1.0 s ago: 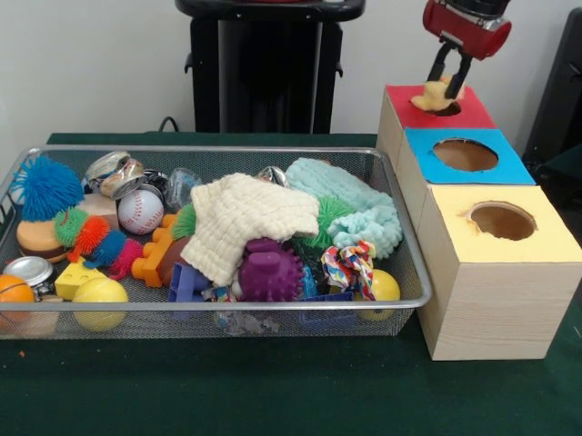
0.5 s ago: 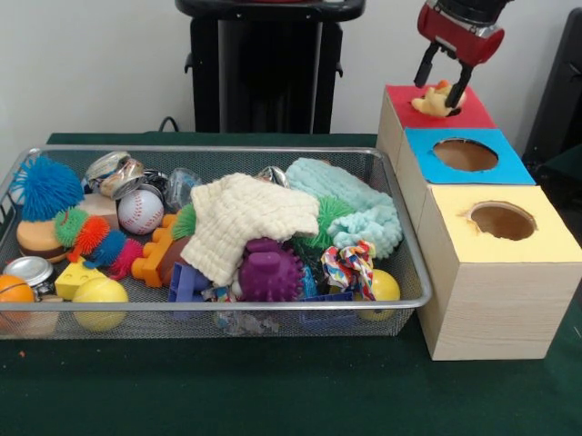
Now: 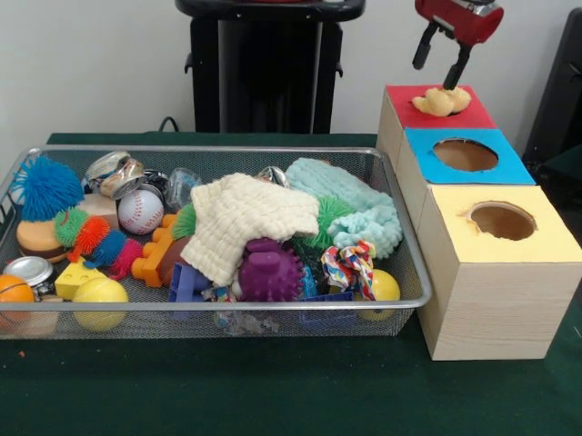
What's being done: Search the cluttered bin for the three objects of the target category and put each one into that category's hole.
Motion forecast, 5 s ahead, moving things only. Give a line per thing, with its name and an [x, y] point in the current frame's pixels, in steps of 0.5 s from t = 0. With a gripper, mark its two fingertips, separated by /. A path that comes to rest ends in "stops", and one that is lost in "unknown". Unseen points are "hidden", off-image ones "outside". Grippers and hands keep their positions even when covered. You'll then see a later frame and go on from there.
gripper: [442, 85]/[418, 70] [440, 71]/[420, 59] [435, 65]/[435, 65] [459, 76]/[459, 76] [433, 90]/[433, 90] [428, 96]/[428, 96] [432, 91]/[432, 91] [440, 68]/[440, 68] [435, 64]/[435, 64] [444, 60]/[444, 60] [465, 54]/[465, 54]

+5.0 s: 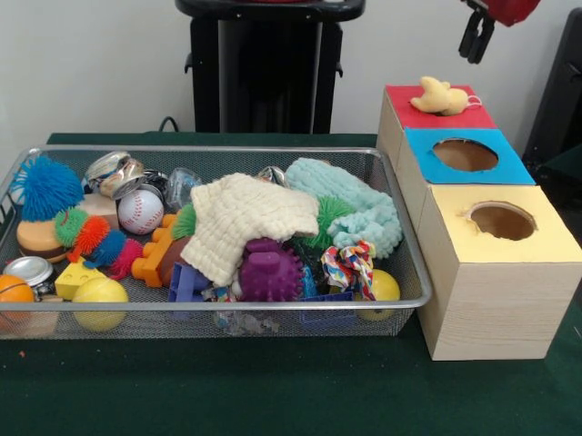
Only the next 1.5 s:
gripper: [464, 63]/[464, 63] [432, 95]/[432, 95] [415, 125]/[415, 125] [418, 123]/[418, 123]

